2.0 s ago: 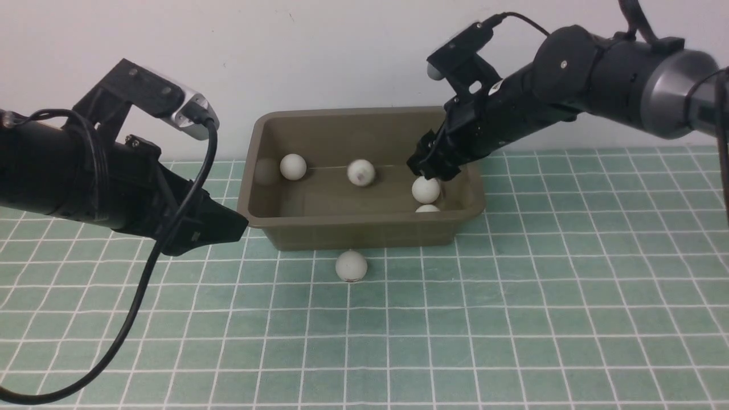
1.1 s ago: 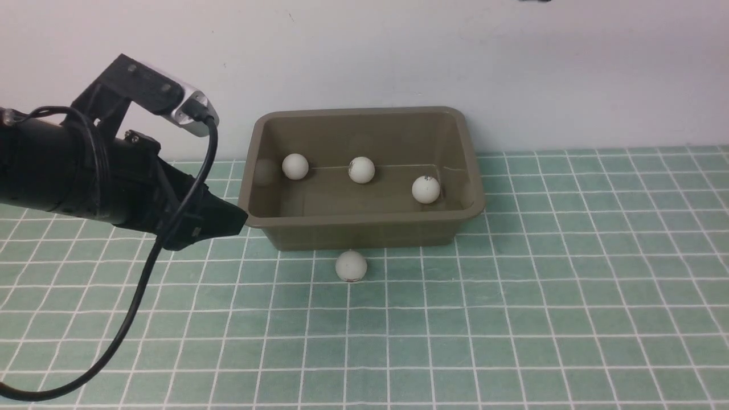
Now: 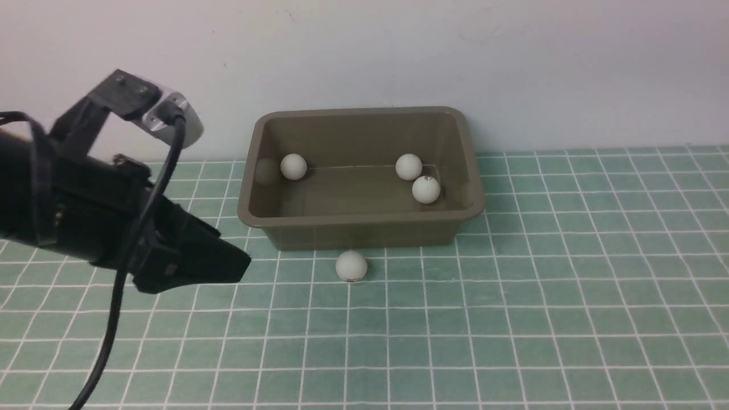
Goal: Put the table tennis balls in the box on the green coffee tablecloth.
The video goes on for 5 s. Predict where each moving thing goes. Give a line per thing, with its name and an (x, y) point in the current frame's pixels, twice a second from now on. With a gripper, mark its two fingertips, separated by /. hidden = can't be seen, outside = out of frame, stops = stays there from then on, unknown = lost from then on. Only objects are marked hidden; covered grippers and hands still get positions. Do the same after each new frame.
white table tennis ball with logo: (409, 166) (392, 168) (376, 170) stops
robot's left gripper: (221, 246)/(245, 268) (198, 299)/(233, 307) (209, 253)/(244, 262) (260, 299)/(291, 312) outside (239, 331)/(269, 341) (283, 279)/(313, 294) (311, 255)/(340, 268) (248, 347)/(280, 354) (159, 271)/(194, 283) (268, 226)/(301, 247)

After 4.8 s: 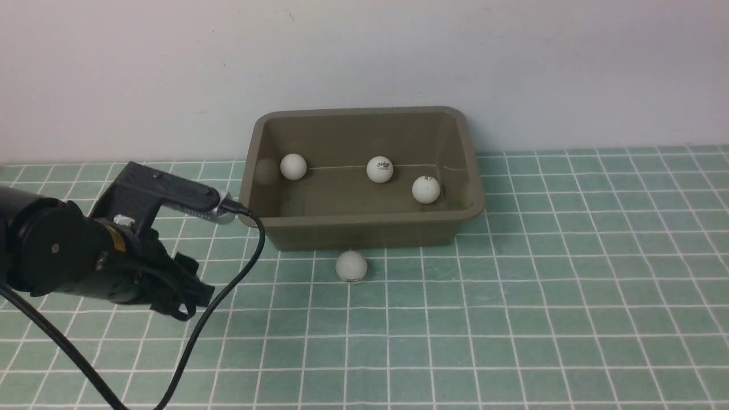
white table tennis ball: (351, 266) (351, 266) (351, 266) (351, 266) (354, 263) (361, 258) (372, 256) (382, 256) (387, 256) (380, 253) (379, 251)
robot's left gripper: (184, 228)/(220, 242) (299, 226)/(331, 248) (337, 245)/(374, 268) (351, 267)/(389, 279) (355, 262)/(392, 270) (367, 264)/(381, 267) (385, 272)/(386, 273) (385, 278)/(414, 290) (377, 259)/(414, 270) (370, 263)/(407, 275) (365, 251)/(403, 264)

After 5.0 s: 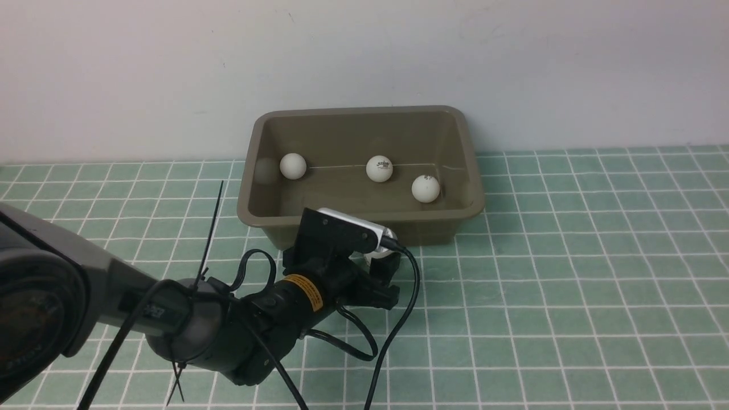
white table tennis ball: (379, 251) (379, 252) (378, 253) (382, 252) (411, 252) (427, 237) (369, 193) (311, 148) (328, 169) (345, 191) (359, 202)
robot's left gripper: (365, 251)/(403, 264) (371, 248)/(408, 261) (372, 259)/(405, 268) (380, 260)/(404, 268) (447, 261)/(468, 272) (434, 201)/(456, 210) (342, 171)/(366, 179) (303, 145)/(326, 159) (269, 94)/(309, 111) (255, 52)/(300, 70) (271, 54)/(314, 72)

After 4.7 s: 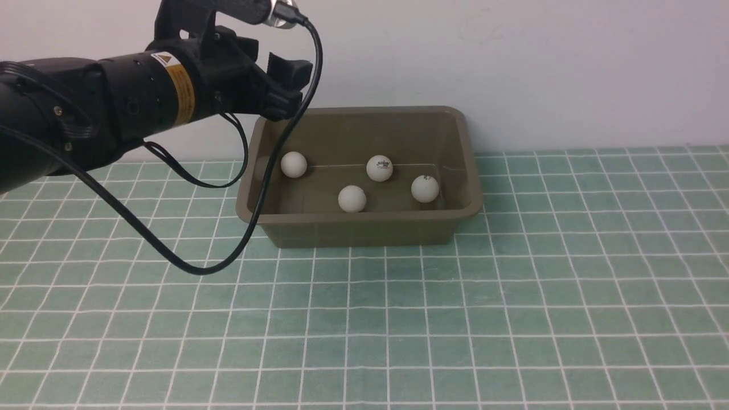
white table tennis ball: (352, 199) (364, 203) (376, 207) (368, 211) (357, 208) stops
robot's left gripper: (261, 53)/(305, 71) (276, 54)/(319, 73) (286, 56)/(328, 74) (295, 59)/(336, 74) (297, 64)/(338, 84) (298, 66)/(338, 85) (325, 85)/(360, 112) (350, 106)/(384, 122) (407, 125)/(427, 152) outside outside

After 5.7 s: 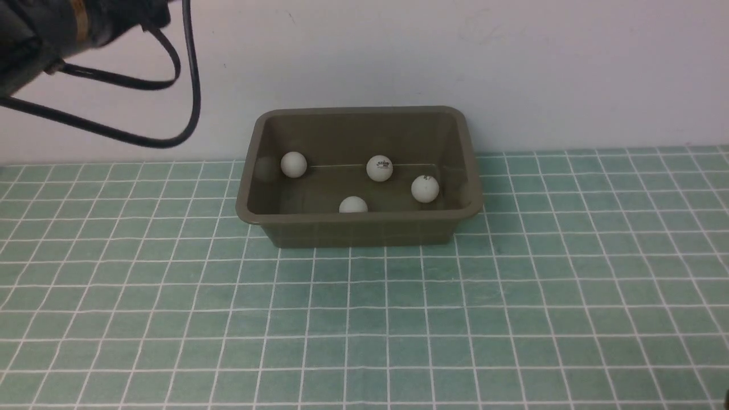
robot's left gripper: (94, 12)/(153, 0) (167, 168)/(218, 183) (51, 246)/(115, 264) outside/(50, 397) outside stops

